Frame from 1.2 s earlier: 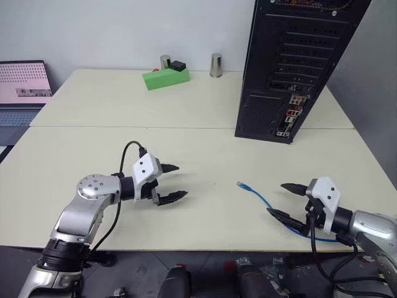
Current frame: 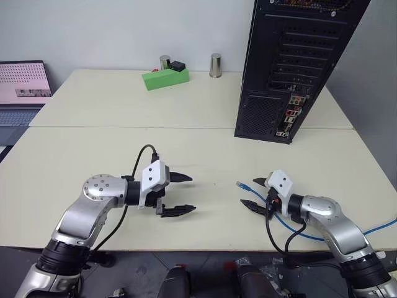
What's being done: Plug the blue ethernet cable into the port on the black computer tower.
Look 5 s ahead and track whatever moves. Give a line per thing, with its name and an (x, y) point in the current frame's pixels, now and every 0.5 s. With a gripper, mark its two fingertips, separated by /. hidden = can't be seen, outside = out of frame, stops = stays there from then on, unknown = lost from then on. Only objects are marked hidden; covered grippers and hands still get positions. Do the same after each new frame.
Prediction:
blue ethernet cable: (312, 237) (312, 237) (305, 237) (300, 238) (301, 238) (302, 239) (299, 235) (298, 234) stops
left gripper: (192, 179)/(196, 207) (198, 178)/(200, 207) (214, 173)/(213, 201) (219, 181)/(217, 201) (222, 184)/(220, 197) (225, 184)/(223, 192) (229, 178)/(226, 184) (228, 177)/(225, 184) (227, 175)/(224, 182) stops
right gripper: (252, 180)/(240, 200) (249, 184)/(244, 193) (234, 187)/(232, 193) (227, 190)/(225, 195) (235, 186)/(231, 199) (246, 180)/(239, 203) (241, 180)/(231, 200) (234, 178)/(226, 189) (232, 178)/(229, 183) stops

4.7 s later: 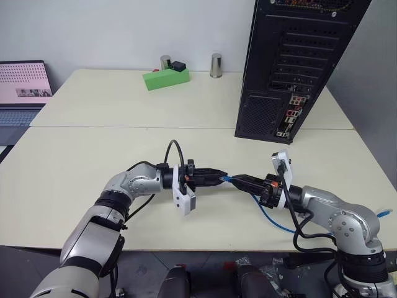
blue ethernet cable: (297, 232) (297, 232) (297, 232) (295, 232) (293, 232) (307, 219) (315, 209) (315, 205) (314, 203) stops
left gripper: (228, 174)/(225, 181) (228, 174)/(224, 181) (228, 174)/(224, 181) (227, 173)/(224, 180) (221, 162)/(220, 180) (218, 136)/(230, 156) (216, 122)/(236, 139) (220, 122)/(241, 138) (222, 124)/(243, 141) (226, 123)/(246, 141) (230, 124)/(248, 144)
right gripper: (231, 176)/(230, 180) (232, 177)/(229, 181) (233, 177)/(228, 182) (232, 177)/(229, 181) (238, 172)/(236, 176) (270, 144)/(267, 146) (287, 125)/(284, 127) (291, 117)/(288, 119) (291, 115)/(288, 117) stops

